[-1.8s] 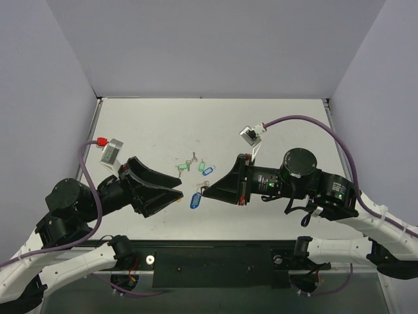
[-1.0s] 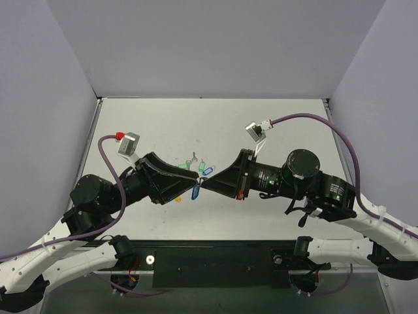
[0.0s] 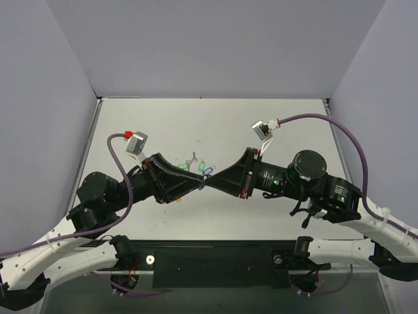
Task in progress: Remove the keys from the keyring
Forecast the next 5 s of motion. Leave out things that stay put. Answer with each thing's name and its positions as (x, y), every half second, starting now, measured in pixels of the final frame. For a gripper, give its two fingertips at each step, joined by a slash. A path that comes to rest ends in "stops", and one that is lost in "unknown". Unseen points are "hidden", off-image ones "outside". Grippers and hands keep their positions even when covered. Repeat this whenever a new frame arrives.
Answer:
keyring with blue tag and key: (203, 183) (204, 189) (205, 190) (207, 196) (206, 203) (203, 208) (201, 213) (200, 217) (199, 221) (200, 225) (202, 227)
robot's left gripper: (203, 177)/(203, 180) (205, 179)/(205, 179) (206, 179)/(206, 180) (209, 188)/(209, 188) (208, 195)/(208, 195) (206, 201)/(206, 201) (204, 204)/(204, 204) (203, 210)/(203, 210) (202, 214)/(202, 214) (206, 219)/(206, 219) (205, 220)/(205, 223)
robot's right gripper: (205, 180)/(205, 180) (205, 179)/(206, 179) (206, 180)/(207, 179) (209, 189)/(210, 188) (210, 195)/(211, 194) (209, 200)/(209, 199) (208, 204)/(208, 203) (209, 210)/(209, 210) (209, 215)/(209, 214) (212, 221)/(212, 220) (212, 224)/(212, 224)

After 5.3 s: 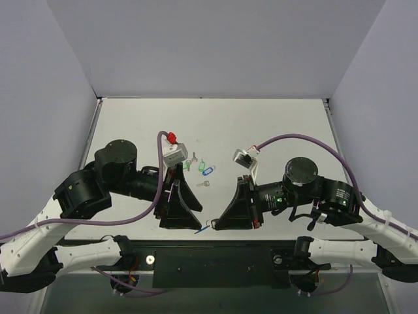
keyring with blue tag and key: (206, 227) (213, 213) (207, 205) (205, 202) (204, 201) (204, 201) (204, 205) (204, 207) (205, 213) (206, 217) (205, 220)
robot's left gripper: (201, 209)/(201, 226) (191, 191)/(192, 203) (194, 178)/(190, 189) (205, 184)/(202, 193) (209, 190)/(206, 197) (208, 193)/(206, 196) (208, 195)/(208, 195) (208, 197)/(208, 197) (210, 204)/(210, 204) (210, 207)/(210, 207) (210, 211)/(210, 211)
robot's right gripper: (215, 227)/(215, 226) (217, 214)/(217, 213) (212, 205)/(212, 204) (209, 201)/(210, 200) (207, 200)/(208, 199) (207, 199)/(208, 199) (208, 198)/(209, 198) (209, 200)/(209, 199) (211, 206)/(211, 205) (212, 210)/(212, 209) (212, 213)/(212, 212)

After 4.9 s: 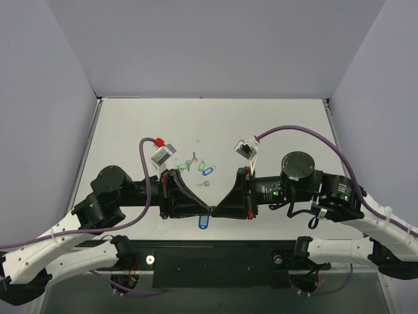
keyring with blue tag and key: (205, 219) (205, 222) (205, 226) (205, 229) (205, 230) (203, 226) (200, 221) (192, 214) (178, 199) (178, 222) (186, 223)
robot's left gripper: (210, 210)/(210, 210) (209, 213)/(209, 213) (209, 218)/(209, 218) (211, 222)/(211, 222) (211, 224)/(211, 224) (210, 219)/(210, 219) (205, 210)/(205, 210) (197, 201)/(197, 201) (181, 184)/(181, 184) (185, 172)/(186, 175) (181, 177)/(182, 183)
robot's right gripper: (212, 212)/(212, 212) (213, 215)/(213, 215) (214, 219)/(214, 219) (216, 223)/(216, 222) (216, 224)/(216, 223) (215, 220)/(215, 219) (209, 213)/(209, 213) (195, 209)/(195, 208) (178, 193)/(178, 193) (176, 217)/(176, 217) (185, 223)/(185, 222)

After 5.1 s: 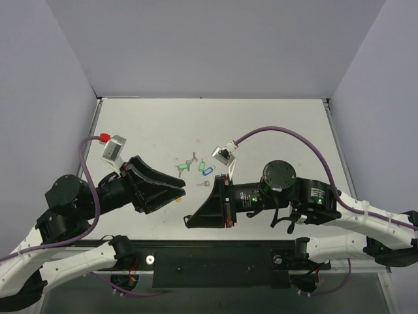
keyring with blue tag and key: (189, 221) (190, 225) (200, 232) (202, 235) (195, 231) (202, 228) (204, 219) (208, 195) (213, 185) (219, 178) (221, 178)
robot's left gripper: (185, 182)/(186, 189) (199, 204)/(197, 212) (202, 215)/(196, 223) (204, 217)/(197, 223) (198, 223)/(195, 226) (196, 225)/(194, 227) (203, 207)/(198, 217) (196, 197)/(195, 206) (190, 179)/(195, 187) (195, 176)/(203, 188) (213, 187)/(223, 200)
robot's right gripper: (187, 224)/(187, 223) (191, 227)/(191, 226) (200, 227)/(200, 226) (201, 228)/(201, 227) (201, 226)/(201, 225) (201, 225)/(201, 224) (200, 219)/(200, 218) (206, 198)/(206, 198) (214, 178)/(215, 179) (222, 169)/(223, 170) (227, 176)/(228, 177)

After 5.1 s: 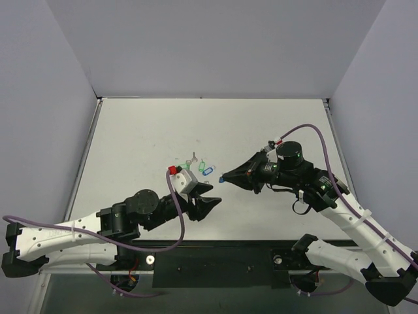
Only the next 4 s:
keyring with blue tag and key: (222, 179) (216, 182) (217, 185) (217, 186) (216, 187) (216, 192) (215, 202) (230, 215) (253, 220)
robot's left gripper: (212, 186)/(220, 198) (209, 183)/(217, 194) (218, 183)/(223, 193) (221, 186)/(222, 187) (217, 186)/(217, 186) (213, 191)/(213, 191) (211, 201)/(211, 201) (205, 197)/(214, 212) (187, 197)/(202, 205)
robot's right gripper: (224, 176)/(224, 177) (220, 180)/(221, 181) (218, 186)/(218, 188) (216, 187)/(217, 188) (217, 189)/(217, 190) (219, 193)/(220, 194) (222, 199)/(223, 200) (238, 209)/(239, 210) (254, 220)/(260, 221)

